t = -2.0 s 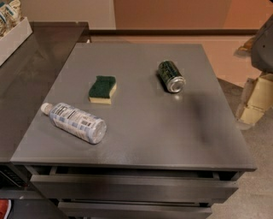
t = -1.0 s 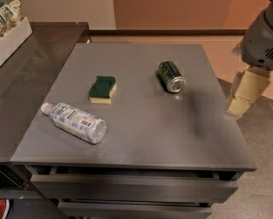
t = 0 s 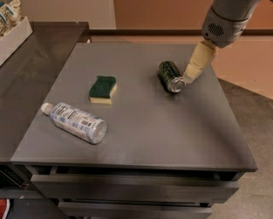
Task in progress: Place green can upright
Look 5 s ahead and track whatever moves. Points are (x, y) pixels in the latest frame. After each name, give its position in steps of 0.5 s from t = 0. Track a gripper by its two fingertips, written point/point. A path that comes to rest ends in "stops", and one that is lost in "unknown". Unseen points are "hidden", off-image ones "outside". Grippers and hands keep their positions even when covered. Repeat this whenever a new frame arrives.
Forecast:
green can: (171, 77) (171, 77) (171, 77) (171, 77) (171, 77) (172, 76) (174, 76) (174, 68) (175, 61) (176, 57) (178, 61)
robot gripper: (187, 81)/(224, 44) (175, 76)/(220, 50) (167, 74)/(215, 56) (161, 73)/(209, 61) (155, 74)/(203, 64) (154, 74)/(195, 66) (160, 75)/(183, 70) (160, 66)/(181, 61) (160, 58)/(180, 52) (161, 54)/(179, 47) (163, 58)/(178, 49)

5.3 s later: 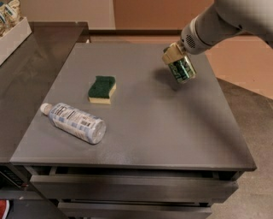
green can: (180, 64) (174, 55) (168, 47) (168, 43) (170, 44) (171, 47) (174, 54) (175, 57) (175, 62) (174, 65) (172, 68)
robot gripper: (165, 60)/(177, 51) (161, 51)/(173, 41) (157, 42)/(169, 31) (157, 38)/(171, 27) (159, 39)/(174, 28) (162, 43)/(176, 32) (165, 49)/(178, 39) (165, 52)/(179, 42) (166, 57)/(180, 46) (161, 64)/(189, 45) (157, 70)/(199, 43)

